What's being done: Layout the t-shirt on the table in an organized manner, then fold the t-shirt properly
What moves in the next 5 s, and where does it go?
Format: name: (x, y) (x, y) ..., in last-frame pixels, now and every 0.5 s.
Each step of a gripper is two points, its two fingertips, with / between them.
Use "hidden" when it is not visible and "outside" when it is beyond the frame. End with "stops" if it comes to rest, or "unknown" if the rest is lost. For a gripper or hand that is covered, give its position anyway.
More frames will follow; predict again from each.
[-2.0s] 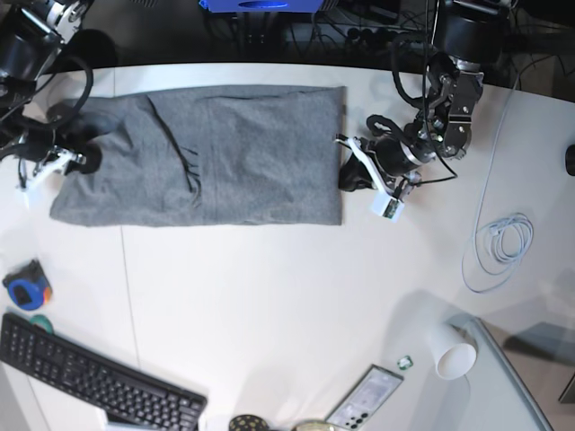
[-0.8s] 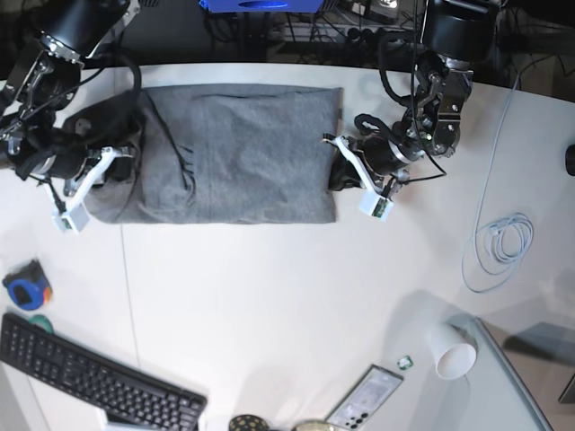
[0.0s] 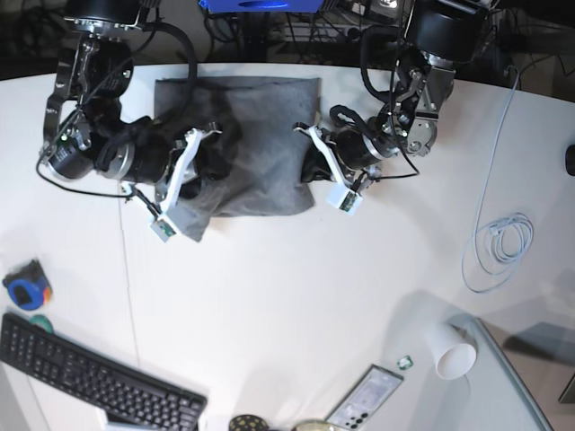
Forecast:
gray t-shirt: (236, 148) (242, 148) (244, 148) stops
robot's left gripper: (298, 175)/(297, 175) (298, 176)/(297, 176) (296, 181)/(296, 181) (333, 186)/(333, 186) (312, 158)/(312, 158) (357, 163)/(357, 162) (509, 151)/(508, 151) (517, 143)/(517, 143) (517, 142)/(517, 142) (510, 141)/(509, 141) (509, 147)/(509, 147)
robot's right gripper: (223, 180)/(220, 182) (250, 176)/(247, 178) (265, 168)/(262, 169) (266, 165)/(263, 166) (274, 165)/(258, 170) (325, 151)/(296, 170) (344, 159)/(319, 196) (284, 155)/(282, 157) (340, 131)/(338, 132) (285, 160)/(283, 162) (326, 144)/(324, 146)

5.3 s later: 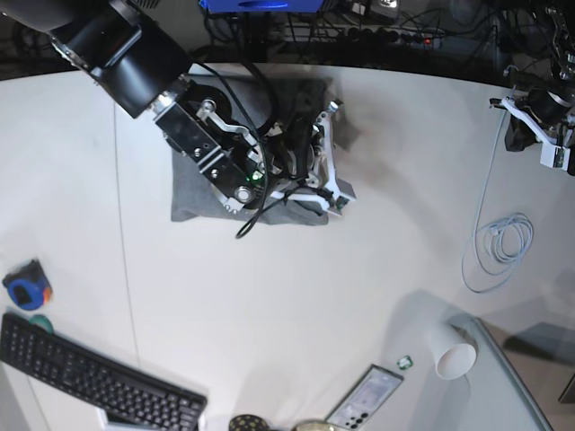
gray t-shirt: (249, 150) (251, 150) (263, 148) (270, 146) (270, 146) (270, 146) (279, 150) (275, 156) (254, 161) (245, 160) (236, 158)
robot's left gripper: (509, 146)/(509, 146) (505, 145)/(505, 144) (464, 140)/(464, 140) (393, 129)/(393, 129) (398, 172)/(355, 158) (353, 146)/(315, 137) (315, 140)/(301, 137) (318, 179)/(314, 176) (280, 198)/(280, 191) (239, 202)/(241, 196) (230, 200)/(232, 193)
robot's right gripper: (329, 147)/(327, 149) (301, 186)/(298, 188) (316, 207)/(314, 208) (201, 201)/(198, 202) (181, 199)/(179, 200) (173, 199)/(170, 200) (173, 196)/(170, 197) (116, 206)/(113, 206) (72, 199)/(70, 199) (66, 191)/(64, 191) (66, 191)/(64, 191)

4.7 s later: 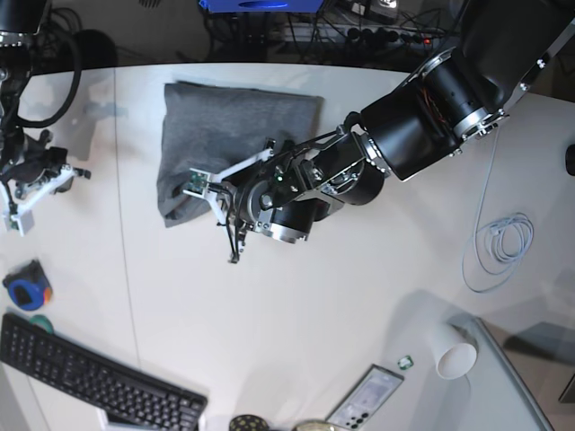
robot's left gripper: (230, 200)/(232, 194) (231, 200)/(233, 193) (230, 205)/(233, 196) (218, 251)/(231, 211) (219, 262)/(221, 249) (274, 159)/(274, 158) (283, 130)/(283, 130) (345, 162)/(345, 161) (388, 61)/(388, 61) outside outside
robot's right gripper: (66, 191)/(64, 191) (66, 192)/(64, 191) (68, 183)/(66, 182) (68, 184)/(66, 184) (105, 184)/(102, 184) (195, 151)/(193, 152) (196, 137)/(193, 138) (154, 152)/(151, 153) (124, 26)/(121, 27) outside outside

